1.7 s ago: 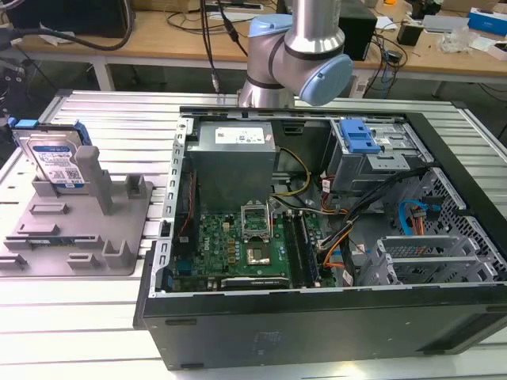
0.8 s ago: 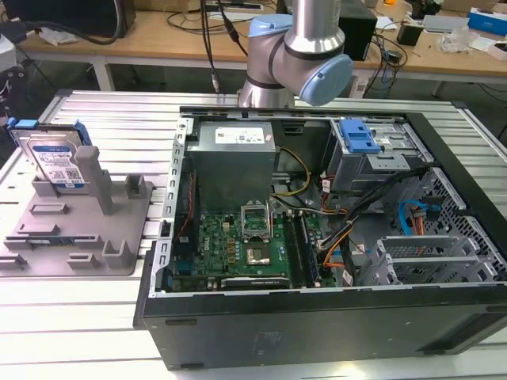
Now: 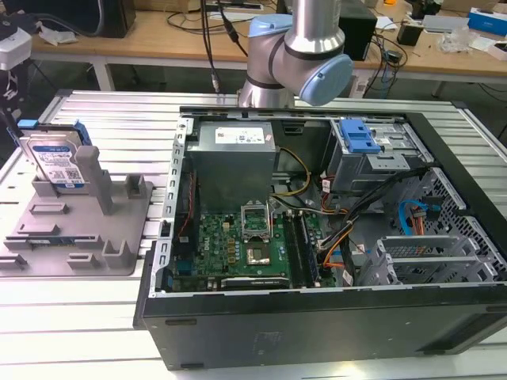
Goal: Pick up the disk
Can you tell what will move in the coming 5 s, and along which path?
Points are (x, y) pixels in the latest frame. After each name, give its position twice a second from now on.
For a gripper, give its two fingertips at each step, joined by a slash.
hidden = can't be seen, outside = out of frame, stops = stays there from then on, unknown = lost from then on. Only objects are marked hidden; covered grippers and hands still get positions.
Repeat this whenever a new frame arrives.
black robot gripper: (19, 146)/(3, 140) (19, 146)/(4, 139) (19, 146)/(5, 138) (18, 146)/(6, 137) (18, 146)/(8, 136) (17, 146)/(8, 135) (16, 146)/(9, 134) (15, 146)/(9, 133) (13, 140)/(11, 126) (9, 125)/(16, 109) (9, 109)/(21, 93)

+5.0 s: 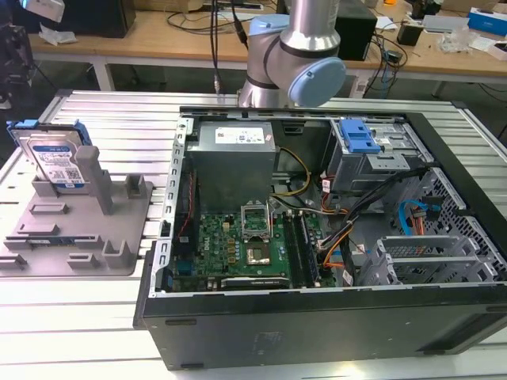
black robot gripper: (9, 109)/(21, 93) (6, 109)/(19, 93) (4, 109)/(18, 93) (5, 110)/(19, 94) (6, 110)/(19, 95) (8, 113)/(21, 97) (13, 120)/(26, 104) (21, 132)/(32, 116) (25, 137)/(35, 120) (27, 140)/(37, 123) (29, 142)/(38, 125)

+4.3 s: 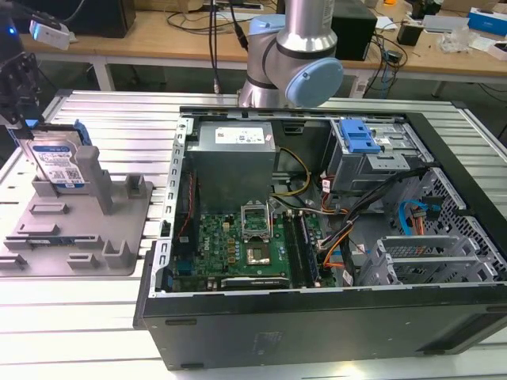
black robot gripper: (27, 139)/(36, 123) (28, 142)/(37, 125) (29, 144)/(38, 127) (30, 146)/(39, 129) (32, 148)/(40, 131) (32, 148)/(40, 131) (32, 148)/(40, 131) (31, 150)/(40, 132) (31, 150)/(39, 134) (32, 150)/(38, 137) (33, 149)/(38, 139)

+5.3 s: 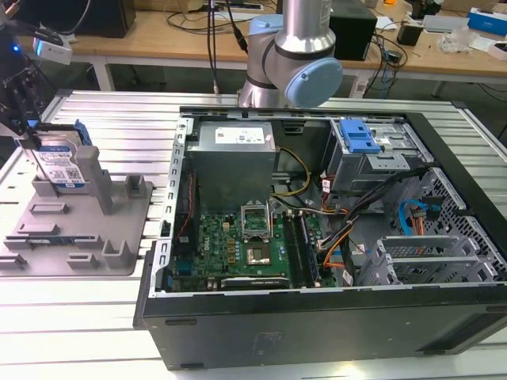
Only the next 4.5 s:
hard disk in blue caddy: (58, 158) (54, 150) (51, 141) (47, 133) (44, 124) (36, 105) (29, 86) (21, 65) (17, 57) (16, 53)
black robot gripper: (34, 149)/(37, 140) (28, 139)/(32, 130) (23, 128)/(26, 119) (17, 118)/(21, 109) (11, 108)/(15, 100) (1, 86)/(5, 78) outside outside outside outside

